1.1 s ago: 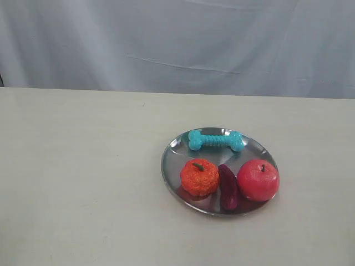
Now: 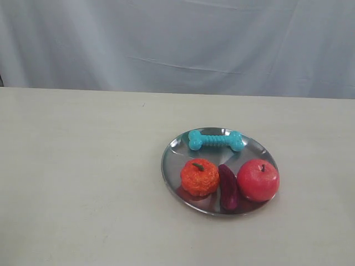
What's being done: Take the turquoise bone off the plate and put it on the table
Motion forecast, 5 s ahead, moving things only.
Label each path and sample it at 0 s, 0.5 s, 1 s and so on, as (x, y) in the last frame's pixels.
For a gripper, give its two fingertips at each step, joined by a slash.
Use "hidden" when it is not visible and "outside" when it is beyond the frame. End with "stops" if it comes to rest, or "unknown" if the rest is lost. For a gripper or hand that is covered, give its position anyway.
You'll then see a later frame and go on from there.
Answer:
turquoise toy bone: (216, 141) (216, 141) (216, 141) (216, 141) (216, 141) (216, 140) (227, 112) (283, 34) (337, 100) (307, 163) (295, 169)
round metal plate: (220, 171) (220, 171) (220, 171) (220, 171) (220, 171) (218, 171) (211, 168) stops
bumpy orange fruit: (200, 177) (200, 177) (200, 177) (200, 177) (200, 177) (197, 176) (187, 171) stops
purple sweet potato: (228, 187) (228, 187) (228, 187) (228, 187) (228, 187) (224, 186) (210, 185) stops
red apple: (258, 180) (258, 180) (258, 180) (258, 180) (258, 180) (255, 180) (241, 182) stops
robot's right gripper: outside outside outside (272, 69)/(272, 69) (230, 133)/(240, 121) (205, 148)/(214, 133) (207, 114)/(215, 107) (277, 11)/(296, 7) (324, 94)/(343, 95) (287, 168)/(301, 169) (281, 152)/(304, 152)

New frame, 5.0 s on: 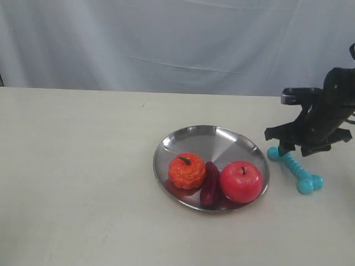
robot's right gripper: (281, 152)/(304, 152) (352, 29)/(353, 29) outside outside outside outside outside outside stops

